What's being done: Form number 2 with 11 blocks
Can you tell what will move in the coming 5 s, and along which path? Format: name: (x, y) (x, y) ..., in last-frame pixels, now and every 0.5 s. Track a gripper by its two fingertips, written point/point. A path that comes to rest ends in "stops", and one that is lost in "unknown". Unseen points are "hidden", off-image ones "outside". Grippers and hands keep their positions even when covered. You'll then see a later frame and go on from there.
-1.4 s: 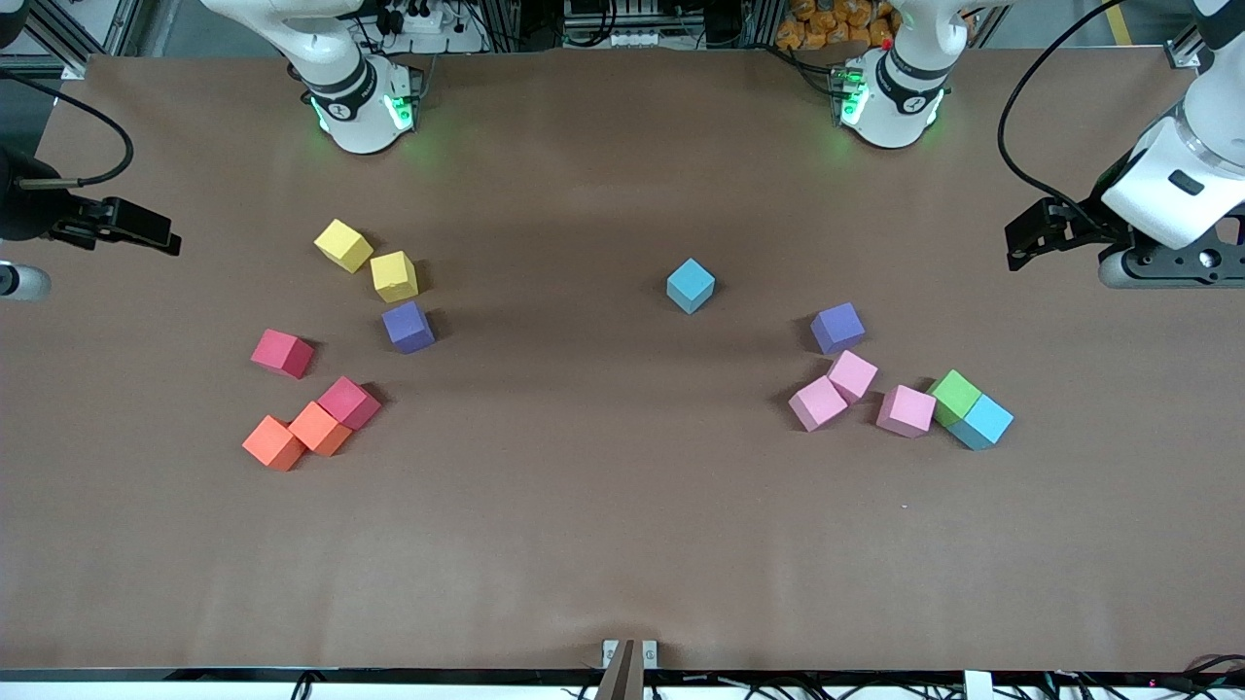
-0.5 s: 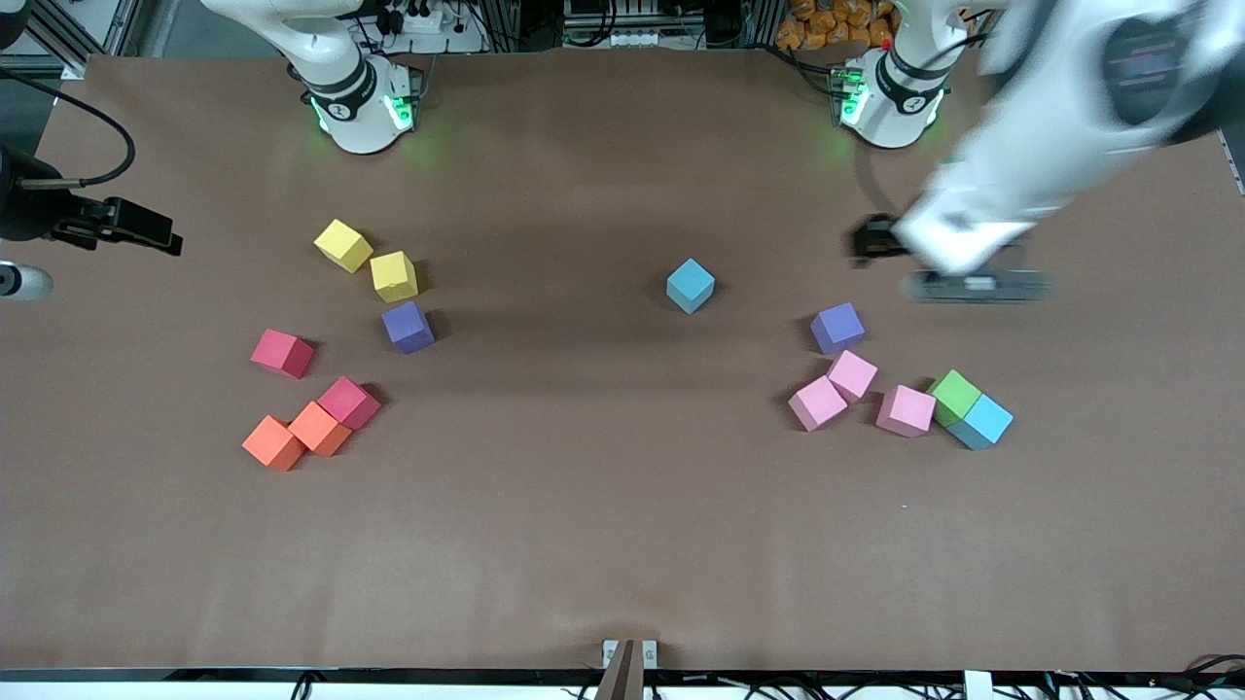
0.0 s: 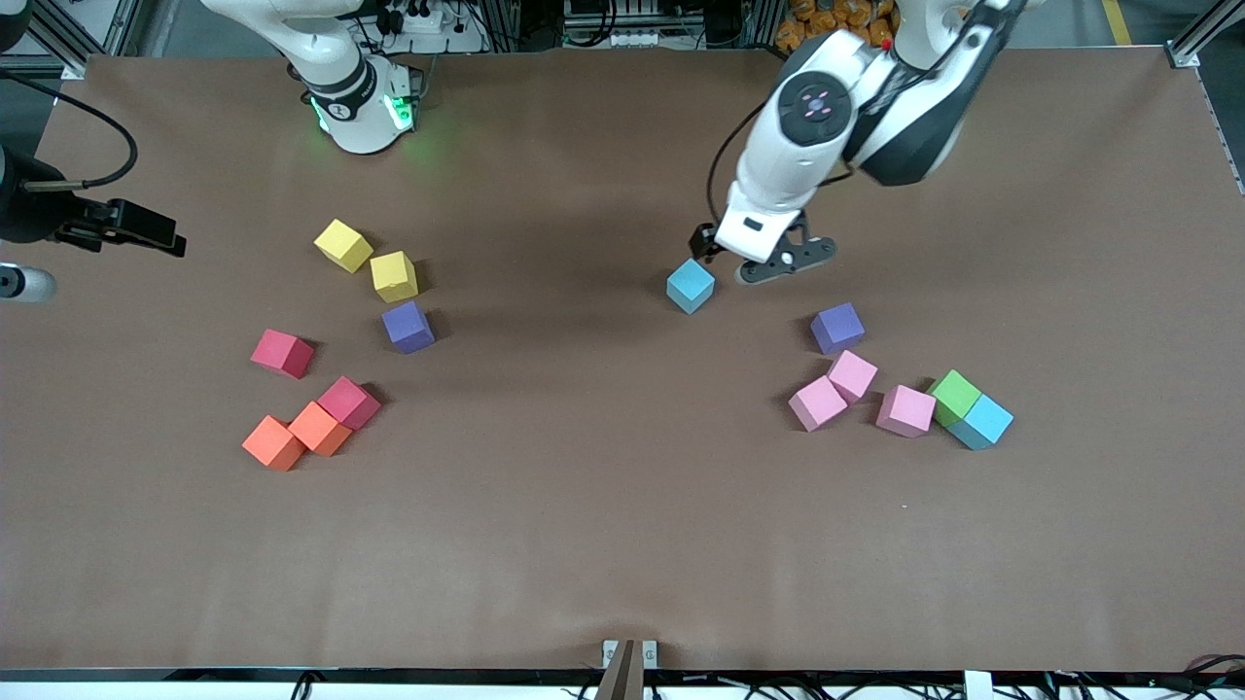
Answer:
teal cube: (691, 286) (691, 286) (691, 286) (691, 286) (691, 286) hidden hidden hidden hidden hidden (617, 202)
purple cube: (408, 327) (408, 327) (408, 327) (408, 327) (408, 327) (408, 327) (408, 327) (408, 327) (407, 327) (416, 325) (441, 317)
robot's left gripper: (708, 259)/(763, 241) (659, 260)/(699, 232) (672, 288)/(710, 260) (671, 294)/(707, 265) (677, 295)/(707, 271) (654, 274)/(678, 261) (630, 236)/(658, 235) (603, 194)/(631, 196) (602, 191)/(629, 192) (600, 199)/(633, 200) (588, 195)/(635, 194)
robot's right gripper: (106, 244)/(183, 249) (189, 287)/(261, 285) (271, 308)/(337, 296) (347, 321)/(402, 304) (364, 320)/(413, 302) (374, 333)/(421, 315) (379, 337)/(424, 318) (381, 335)/(424, 318) (389, 333)/(419, 321) (392, 331)/(420, 320) (424, 321)/(452, 311)

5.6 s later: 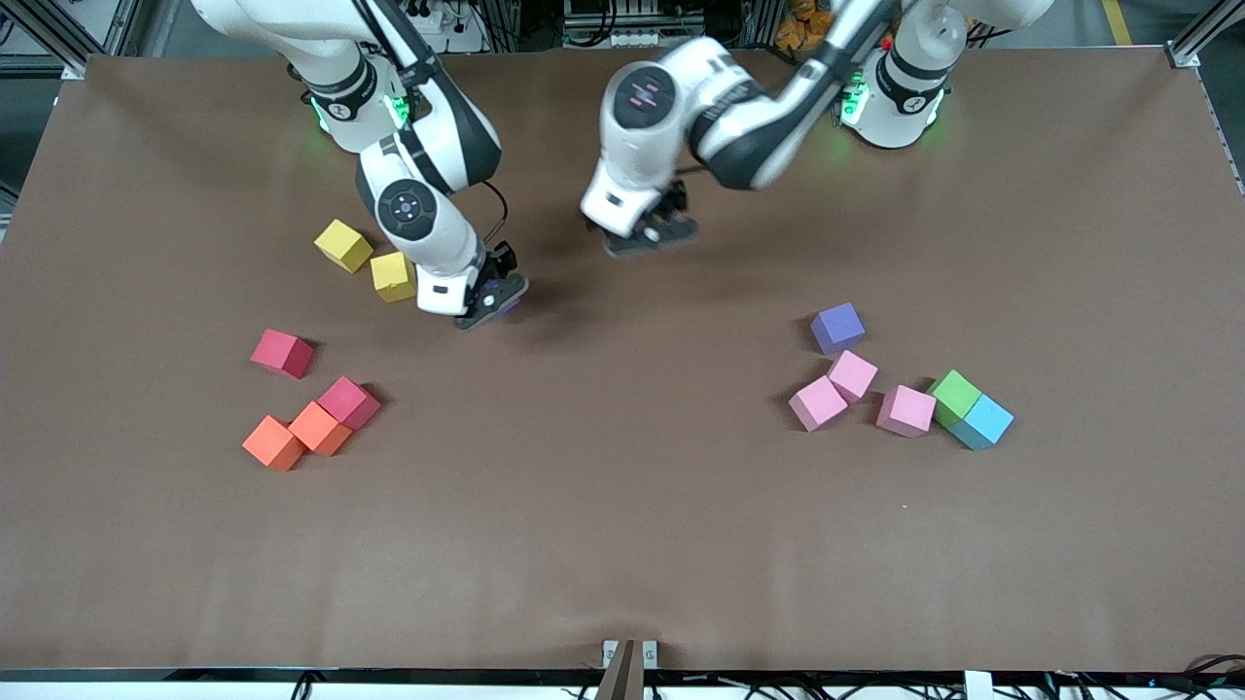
purple cube: (498, 294) (538, 272) (553, 252) (562, 232) (571, 213) (578, 206) stops
purple cube: (838, 329) (838, 329) (838, 329) (838, 329) (838, 329) (838, 329) (838, 329) (836, 328) (787, 317) (740, 291) (711, 268)
robot's left gripper: (608, 233)/(661, 221) (700, 326)/(756, 313) (807, 362)/(858, 340) (833, 351)/(881, 328) (831, 341)/(877, 319) (824, 337)/(870, 317) (820, 334)/(858, 318) (824, 333)/(850, 322) (779, 323)/(799, 303) (733, 296)/(747, 271) (703, 274)/(710, 248)
robot's right gripper: (479, 298)/(503, 280) (524, 281)/(535, 253) (572, 234)/(574, 206) (567, 225)/(569, 198) (568, 219)/(571, 193) (573, 214)/(576, 189) (575, 214)/(579, 189) stops

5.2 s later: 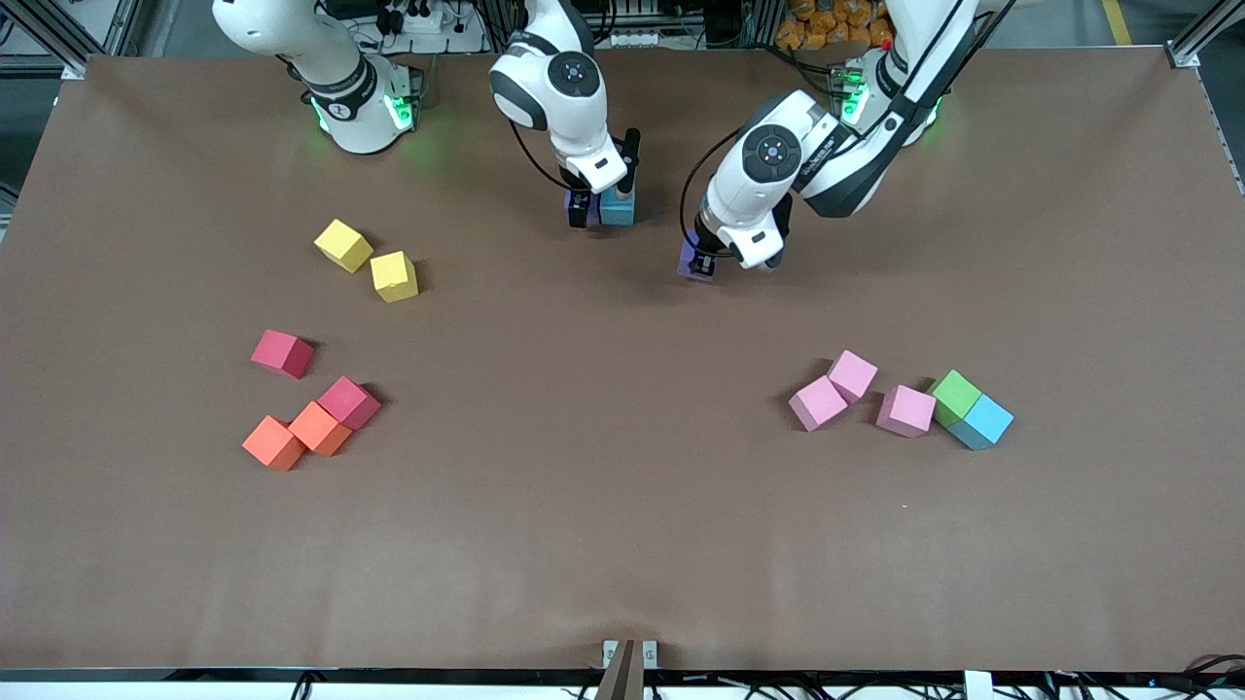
purple cube: (698, 259) (687, 231) (682, 218) (670, 211) (662, 206) (660, 204) stops
robot's left gripper: (694, 267)/(700, 241) (684, 240)/(685, 213) (680, 225)/(681, 199) (666, 220)/(668, 193) (659, 213)/(661, 187) (656, 213)/(658, 187) (653, 211)/(655, 185) (651, 209)/(653, 183) (651, 216)/(652, 190) (647, 218)/(649, 186) (647, 224)/(652, 179)
robot's right gripper: (581, 223)/(588, 183) (576, 215)/(585, 172) (517, 253)/(540, 208) (378, 353)/(424, 314) (333, 372)/(380, 338) (333, 361)/(380, 334) (350, 329)/(397, 310) (359, 298)/(403, 280) (367, 291)/(410, 276) (371, 288)/(414, 273) (384, 286)/(410, 277)

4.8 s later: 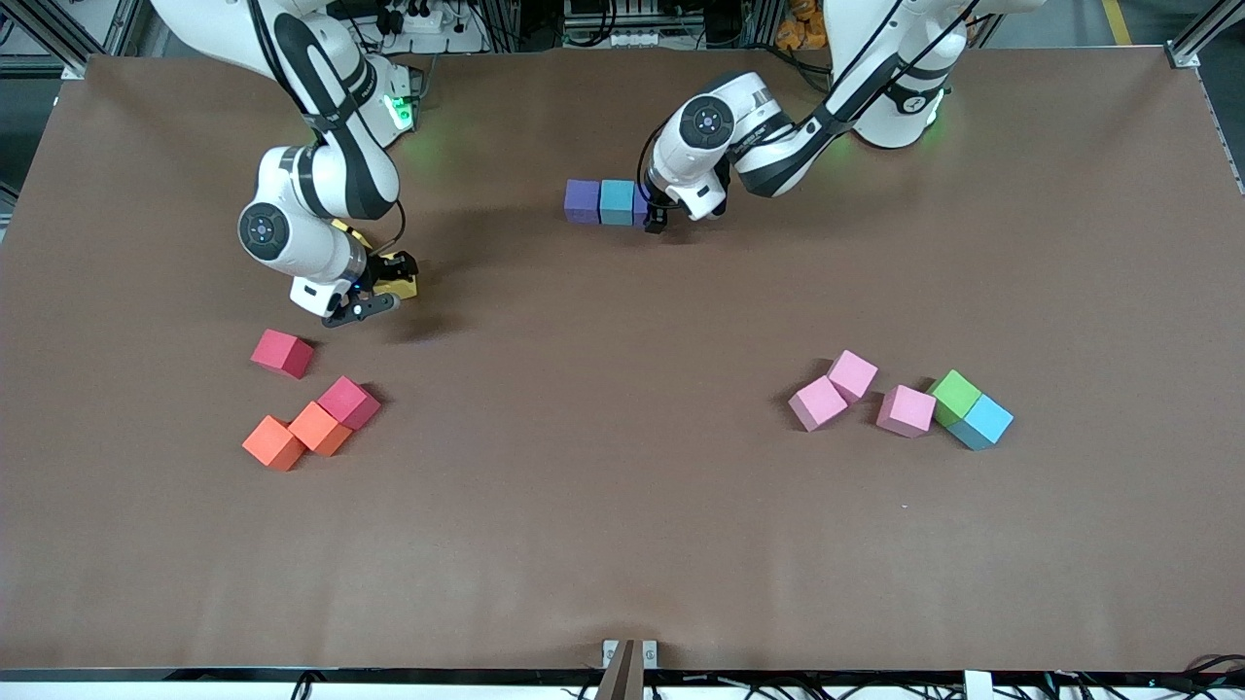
yellow cube: (395, 276) (408, 282) (449, 288) (536, 267) (612, 255) (644, 246) stops
robot's left gripper: (648, 222)/(652, 179) (645, 226)/(652, 182) (640, 230)/(654, 187) (656, 278)/(685, 238) (702, 322)/(747, 295) (746, 340)/(800, 329) (782, 351)/(839, 362) (799, 358)/(848, 388) (810, 377)/(852, 414) (804, 380)/(844, 418) (803, 383)/(842, 421)
robot's right gripper: (381, 287)/(410, 277) (395, 292)/(420, 281) (437, 296)/(464, 288) (518, 269)/(547, 266) (602, 256)/(631, 257) (633, 257)/(661, 257) (629, 250)/(656, 251) (630, 246)/(657, 246) (630, 245)/(658, 246) (634, 242)/(661, 243) (625, 240)/(671, 242)

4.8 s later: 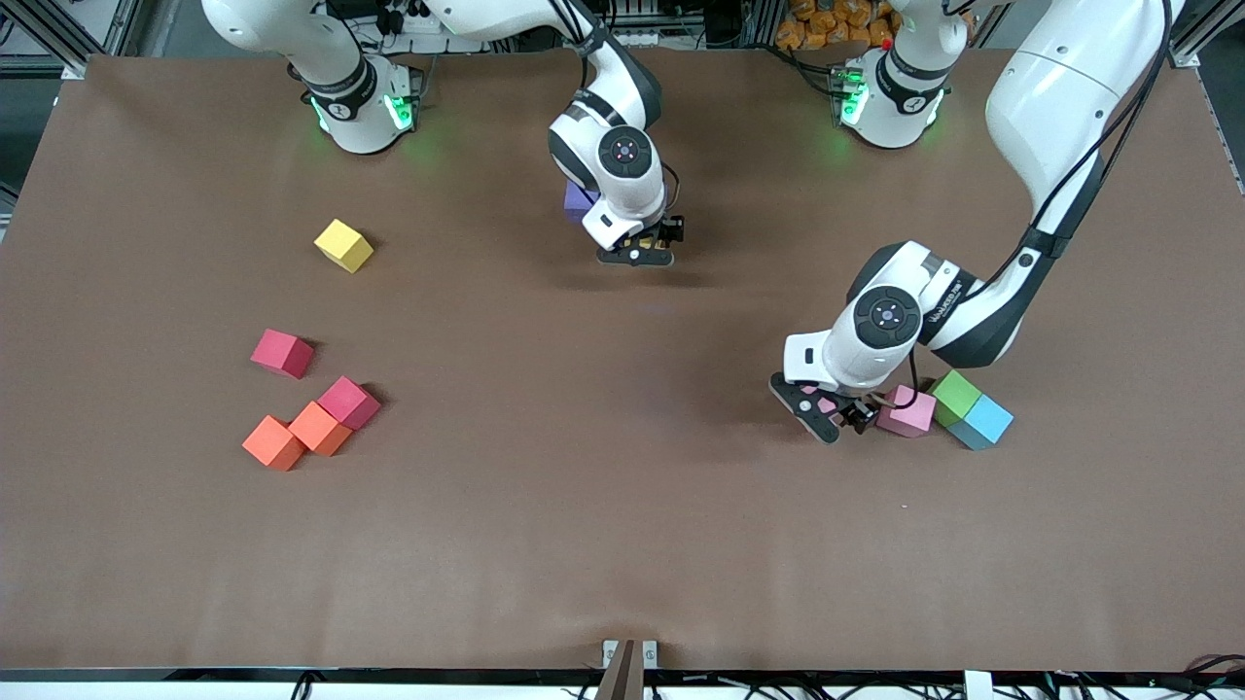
robot's left gripper: (805, 382)/(844, 421) (803, 384)/(841, 422) (802, 387)/(839, 425) (801, 394)/(825, 420) (763, 389)/(794, 405) (709, 364)/(742, 362) (669, 335)/(701, 325) (640, 305)/(672, 299) (643, 302)/(675, 297) (635, 289)/(666, 286) (632, 282)/(664, 279)
robot's right gripper: (629, 241)/(665, 242) (630, 241)/(677, 244) (623, 252)/(671, 253) (557, 315)/(609, 313) (457, 380)/(509, 368) (376, 376)/(429, 359) (230, 356)/(286, 347) (197, 341)/(244, 346) (242, 360)/(283, 369) (258, 359)/(298, 368) (266, 347)/(305, 357)

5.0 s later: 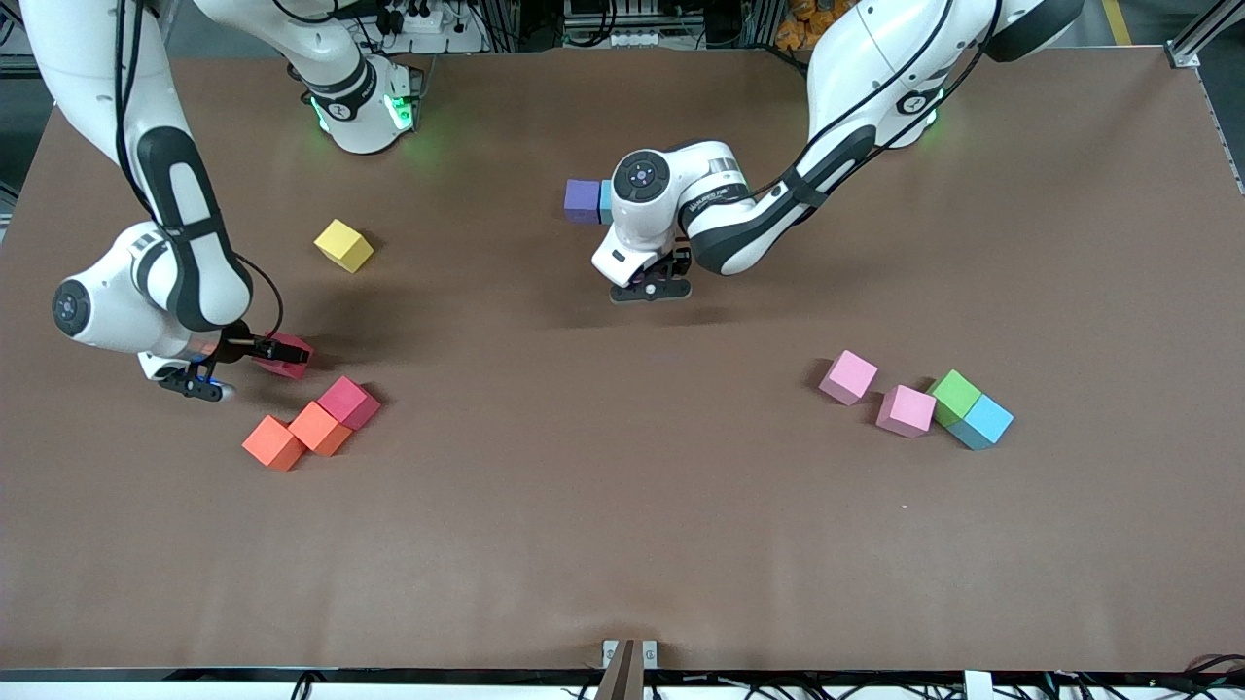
crimson cube: (282, 354) (282, 354) (282, 354) (283, 355) (281, 362) (282, 365) (361, 354) (454, 327) (536, 298) (578, 282) (604, 271)
robot's left gripper: (632, 281)/(663, 278) (632, 275)/(663, 273) (626, 275)/(669, 272) (615, 282)/(664, 276) (659, 319)/(710, 305) (737, 349)/(793, 346) (821, 350)/(879, 365) (835, 346)/(883, 376) (834, 345)/(879, 376) (828, 349)/(874, 377) (831, 357)/(876, 385)
robot's right gripper: (266, 347)/(305, 356) (264, 342)/(303, 352) (262, 344)/(300, 353) (271, 346)/(298, 352) (272, 351)/(296, 355) (253, 358)/(281, 359) (346, 352)/(376, 348) (436, 326)/(462, 305) (522, 301)/(533, 271) (586, 279)/(589, 251) (596, 277)/(597, 249)

